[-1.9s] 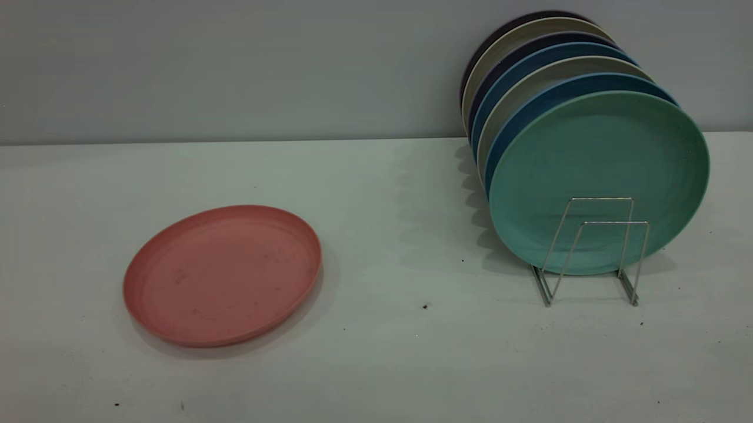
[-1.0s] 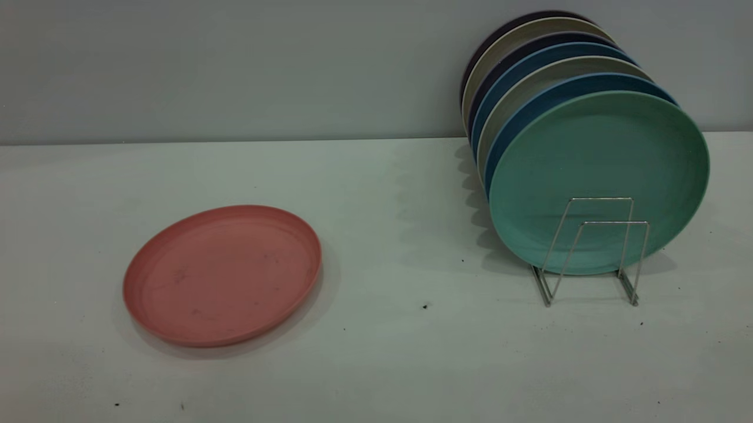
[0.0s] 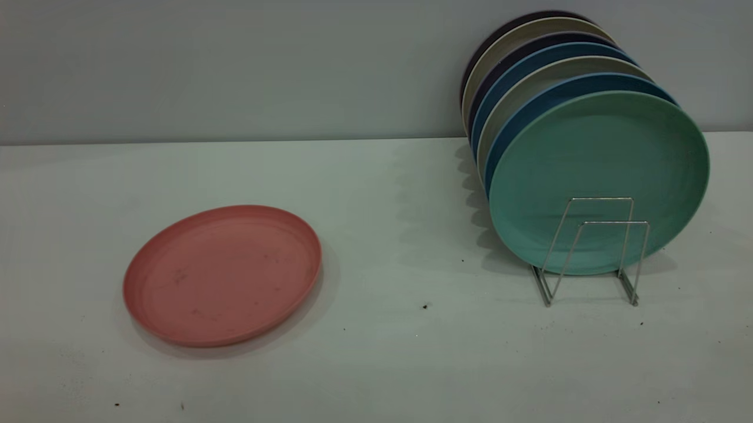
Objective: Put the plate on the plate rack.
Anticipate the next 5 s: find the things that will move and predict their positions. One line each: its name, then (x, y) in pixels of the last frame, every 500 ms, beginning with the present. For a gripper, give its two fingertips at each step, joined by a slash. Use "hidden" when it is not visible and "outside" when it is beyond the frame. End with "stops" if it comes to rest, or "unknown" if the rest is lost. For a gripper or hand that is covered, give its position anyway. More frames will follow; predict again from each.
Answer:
pink plate: (222, 276) (222, 276) (222, 276) (222, 276) (222, 276) (222, 276) (224, 276) (229, 277) (231, 271) (233, 245) (269, 212)
robot's left gripper: outside outside outside outside/(20, 234) (109, 256)/(149, 243) (96, 280)/(135, 263) (109, 306)/(147, 288) (131, 295)/(160, 280) (142, 287)/(143, 287) (138, 226)/(139, 226) (185, 185)/(186, 185)
robot's right gripper: outside outside outside (749, 154)/outside (745, 154)/outside (745, 154)/outside (745, 154)/outside (745, 154)/outside (745, 154)/outside (734, 141)/outside (678, 139)/(709, 148)

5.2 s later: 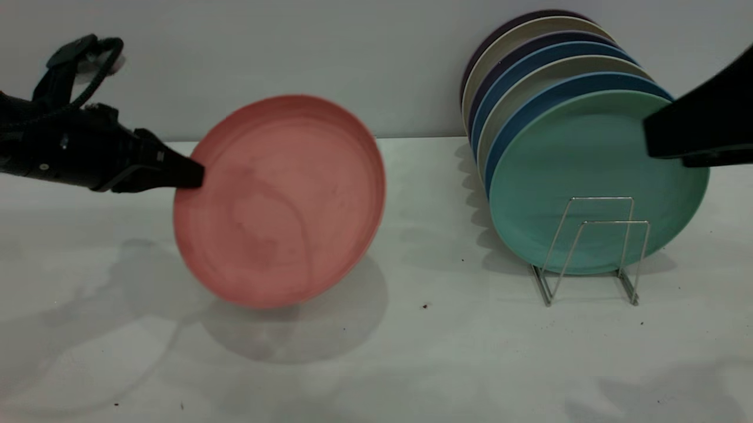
pink plate: (280, 202) (315, 194) (364, 208) (445, 197) (506, 210) (593, 220) (667, 164) (670, 134) (650, 118) (634, 127) (627, 171)
robot's left gripper: (198, 175)/(199, 175) (211, 163)/(212, 163) (272, 188)/(272, 188) (348, 168)/(348, 168) (394, 168)/(395, 168) (259, 147)/(270, 140) (194, 187)/(211, 179) (194, 187)/(211, 180) (190, 188)/(208, 181) stops
robot's right gripper: (648, 137)/(677, 149) (582, 160)/(607, 172) (521, 167)/(545, 177) (522, 168)/(546, 177) (530, 176)/(541, 180) (629, 180)/(636, 176) (698, 131)/(695, 116) (692, 22)/(689, 6) (650, 49)/(647, 34) (638, 86)/(635, 72) (621, 121)/(617, 107)

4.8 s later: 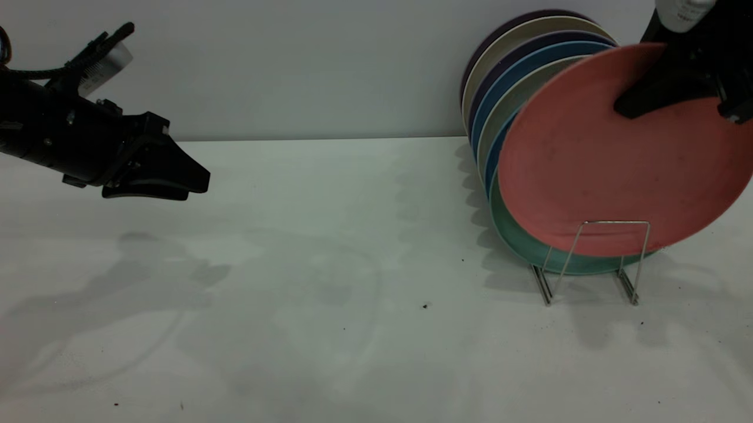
pink plate: (627, 150) (627, 200) (619, 204) stops
robot's left gripper: (187, 188)/(205, 181) (187, 189)/(205, 181) (176, 202)/(196, 194) (41, 251)/(72, 249) outside outside outside outside outside outside outside
robot's right gripper: (623, 112)/(619, 99) (621, 135)/(611, 105) (607, 106)/(618, 91) (693, 125)/(732, 130) outside outside outside outside outside outside outside

